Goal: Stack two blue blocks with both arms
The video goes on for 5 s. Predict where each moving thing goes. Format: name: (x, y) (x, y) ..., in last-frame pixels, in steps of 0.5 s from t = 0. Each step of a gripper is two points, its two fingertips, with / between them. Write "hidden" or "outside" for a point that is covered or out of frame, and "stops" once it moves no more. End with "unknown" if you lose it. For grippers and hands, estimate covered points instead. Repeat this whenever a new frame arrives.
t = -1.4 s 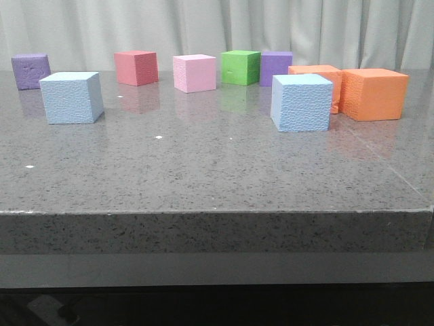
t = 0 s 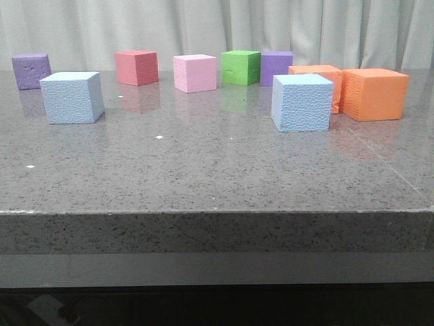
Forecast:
light blue foam block: (302, 102) (302, 102) (302, 102) (302, 102) (302, 102) (302, 102) (302, 102) (302, 102) (302, 102) (294, 101) (257, 87)
robot's right gripper: outside outside outside outside outside outside (290, 24)/(341, 29) (277, 40)/(327, 41) (271, 89)/(317, 90) (264, 98)/(301, 101) (235, 83)/(274, 86)

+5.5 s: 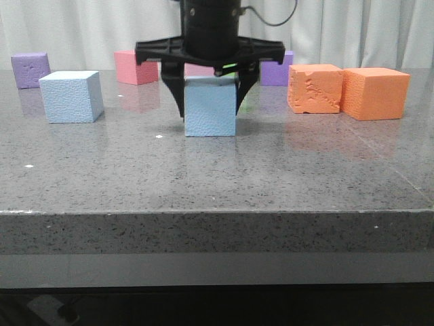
light blue foam block: (210, 107) (206, 93) (199, 77) (197, 88) (195, 106) stops
robot's right gripper: (188, 106)/(227, 107) (183, 94)/(223, 94) (175, 77)/(215, 77) (171, 96)/(213, 96) (162, 94)/(208, 94) outside outside outside outside outside outside

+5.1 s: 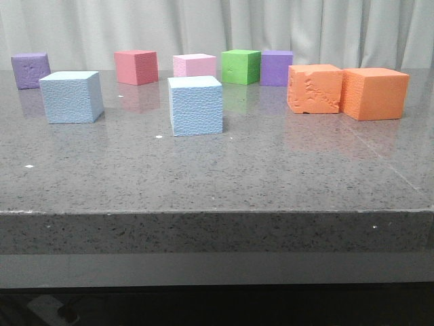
light blue foam block: (71, 97) (71, 97) (71, 97) (72, 97) (72, 96) (87, 70) (143, 29) (179, 27) (188, 37) (193, 45) (194, 58)
robot's left gripper: outside outside (31, 10)/(79, 9) (48, 73)/(94, 71) (57, 102)/(97, 99) (62, 82)/(94, 84) (150, 22)/(165, 25) (190, 22)/(198, 32) (194, 40)/(199, 54) (194, 43)/(199, 57) (195, 43)/(203, 61)

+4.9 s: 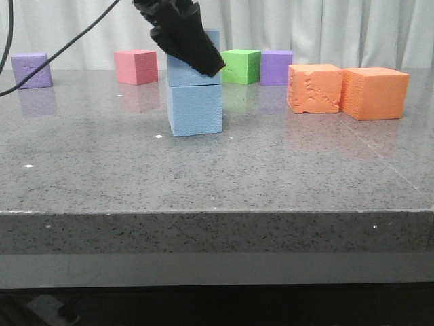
robot's left gripper: (195, 45)/(203, 63) outside outside outside outside outside outside outside outside outside outside

